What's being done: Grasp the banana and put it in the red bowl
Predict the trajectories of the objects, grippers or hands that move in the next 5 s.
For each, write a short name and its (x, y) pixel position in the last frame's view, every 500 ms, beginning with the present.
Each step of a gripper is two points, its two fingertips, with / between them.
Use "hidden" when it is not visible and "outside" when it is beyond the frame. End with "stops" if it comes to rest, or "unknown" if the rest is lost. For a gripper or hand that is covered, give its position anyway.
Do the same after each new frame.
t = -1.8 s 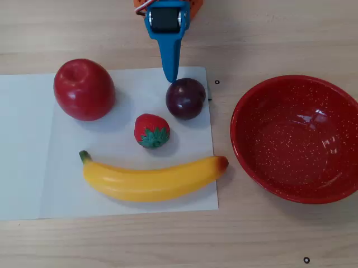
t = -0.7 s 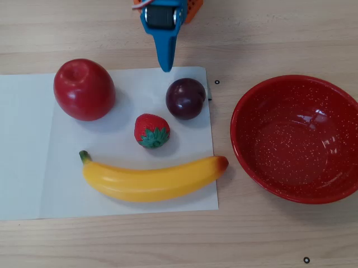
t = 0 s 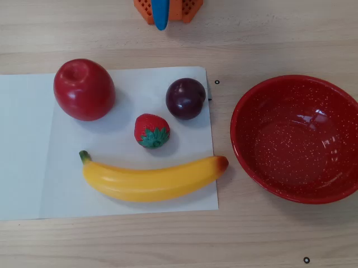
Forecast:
yellow banana: (153, 180) (153, 180) (153, 180) (153, 180) (153, 180) (153, 180) (154, 179) (155, 178) (156, 178) (143, 163) (138, 134)
blue robot gripper: (161, 29)/(161, 27) (157, 63)/(157, 59) (154, 103)/(155, 94) (156, 169)/(157, 141) (159, 212)/(159, 161) (162, 229)/(161, 162) (163, 225)/(162, 164) (162, 210)/(162, 166) (162, 207)/(162, 167) (147, 195)/(148, 154) (138, 166)/(140, 123)

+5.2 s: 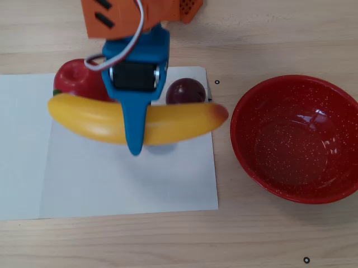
yellow banana: (136, 121) (210, 94) (256, 101) (295, 116) (311, 131) (313, 126) (310, 130) (311, 128) stops
blue robot gripper: (135, 154)/(138, 109) (227, 123)/(215, 82) (281, 126)/(261, 89) (326, 138)/(299, 105) (340, 134)/(303, 104) (305, 76)/(300, 73) (258, 35)/(256, 32) (223, 53)/(221, 49) (187, 70)/(187, 66) (167, 81)/(167, 77) (168, 81)/(168, 77)

